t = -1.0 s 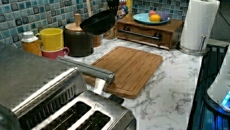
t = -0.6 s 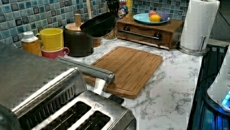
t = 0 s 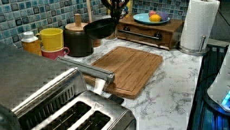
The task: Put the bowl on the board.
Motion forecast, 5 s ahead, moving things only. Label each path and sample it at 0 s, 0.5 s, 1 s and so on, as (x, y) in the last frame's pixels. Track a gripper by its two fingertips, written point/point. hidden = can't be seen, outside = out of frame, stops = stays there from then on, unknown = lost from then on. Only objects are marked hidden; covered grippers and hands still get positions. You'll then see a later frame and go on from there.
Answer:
black bowl: (100, 29) (124, 41) (134, 48) (134, 49) stops
robot gripper: (114, 24)/(116, 25) (136, 38)/(138, 39) (146, 45)/(148, 46) (143, 45)/(150, 48) (141, 45)/(151, 50) (139, 46)/(153, 52) (139, 45)/(153, 51) (138, 44)/(152, 50) (138, 42)/(151, 49) stops

